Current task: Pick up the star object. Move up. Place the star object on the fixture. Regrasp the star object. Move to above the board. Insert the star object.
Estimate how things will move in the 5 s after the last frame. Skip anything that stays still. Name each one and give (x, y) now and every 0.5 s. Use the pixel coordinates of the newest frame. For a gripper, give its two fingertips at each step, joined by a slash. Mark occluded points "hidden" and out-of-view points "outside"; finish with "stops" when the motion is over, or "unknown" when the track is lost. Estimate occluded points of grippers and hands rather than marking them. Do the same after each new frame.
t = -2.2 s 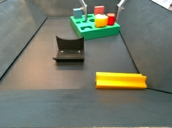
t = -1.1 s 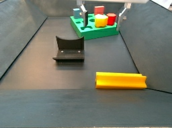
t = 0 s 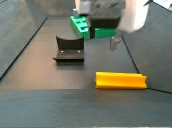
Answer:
yellow star-shaped bar: (121, 81) (121, 81) (121, 80) (121, 79) (121, 78) (121, 77) (121, 76) (121, 74) (121, 71) (122, 65) (123, 60)
gripper: (92, 38)/(111, 48) (94, 46)/(109, 59) (100, 63)/(115, 80) (98, 65)/(109, 80) (98, 69)/(106, 86) (97, 67)/(105, 83) (106, 69)/(113, 85) (111, 73)/(114, 80) (111, 71)/(114, 78) (110, 70)/(113, 78) (111, 61)/(114, 69)

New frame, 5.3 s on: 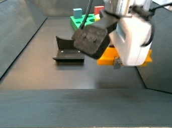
yellow star-shaped bar: (124, 57) (126, 42) (128, 27) (108, 9) (92, 2) (80, 0) (73, 6) (68, 12) (69, 19) (70, 33) (69, 37)
gripper: (111, 57)/(115, 65) (114, 46)/(118, 54) (117, 32)/(122, 39) (96, 13)/(102, 18) (83, 4)/(91, 7) (73, 4)/(83, 6) (64, 16)/(75, 18) (63, 16)/(74, 16) (64, 22)/(75, 22) (66, 38)/(75, 37) (65, 47)/(74, 47)

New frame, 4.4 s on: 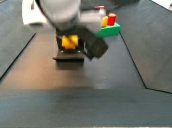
yellow star-shaped bar: (70, 33) (69, 37) (69, 39) stops
gripper: (66, 35)/(75, 35) (65, 47)/(74, 47) (61, 47)/(77, 47) (57, 38)/(78, 38) (54, 24)/(77, 24) (52, 3)/(76, 2) outside outside outside outside outside

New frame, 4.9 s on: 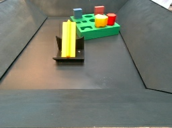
yellow star-shaped bar: (69, 39) (69, 39) (69, 39) (69, 39) (67, 33) (61, 19) (55, 5) (67, 0) (87, 0) (93, 0) (99, 0)
gripper: outside outside (58, 14)/(79, 12) (59, 28)/(79, 27) (63, 27)/(71, 26) (56, 12)/(66, 11) outside outside outside outside outside

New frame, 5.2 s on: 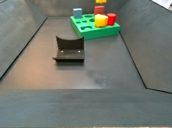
yellow star-shaped bar: (102, 0) (101, 0) (104, 0) (105, 1) (105, 4) (104, 4) (102, 5) stops

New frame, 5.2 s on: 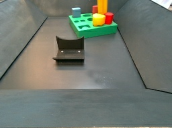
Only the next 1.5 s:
yellow star-shaped bar: (102, 5) (100, 6) (98, 7) (98, 9)
gripper: outside outside (95, 1)/(101, 1) (96, 2)/(102, 2)

